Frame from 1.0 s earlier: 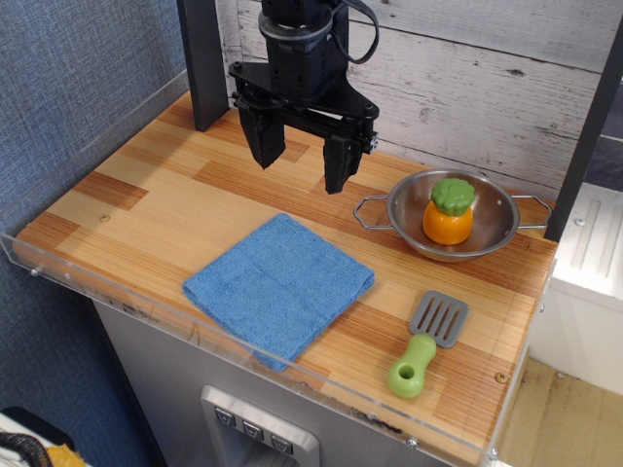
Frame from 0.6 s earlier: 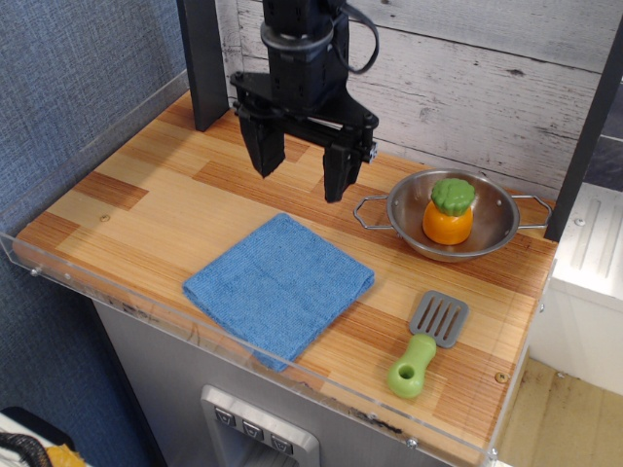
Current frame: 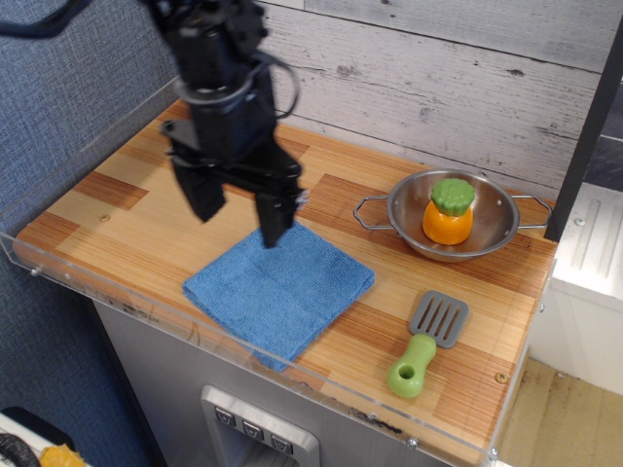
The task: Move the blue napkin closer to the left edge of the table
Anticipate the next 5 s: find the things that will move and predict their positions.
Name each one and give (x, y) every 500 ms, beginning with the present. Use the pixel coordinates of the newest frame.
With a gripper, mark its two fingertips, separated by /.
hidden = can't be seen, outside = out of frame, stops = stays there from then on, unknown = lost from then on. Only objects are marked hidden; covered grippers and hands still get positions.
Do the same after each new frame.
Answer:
blue napkin: (279, 289) (279, 289) (279, 289) (279, 289) (279, 289) (269, 286) (216, 272) (184, 256) (177, 253) stops
black robot gripper: (205, 220)/(270, 246) (217, 240)/(278, 265) (240, 249)/(300, 279) (233, 270)/(291, 301) (229, 284)/(285, 314) (218, 283)/(275, 311) (165, 276)/(224, 298) (123, 236)/(183, 250) (104, 215)/(163, 225) (119, 175)/(180, 186) (165, 143)/(225, 159)

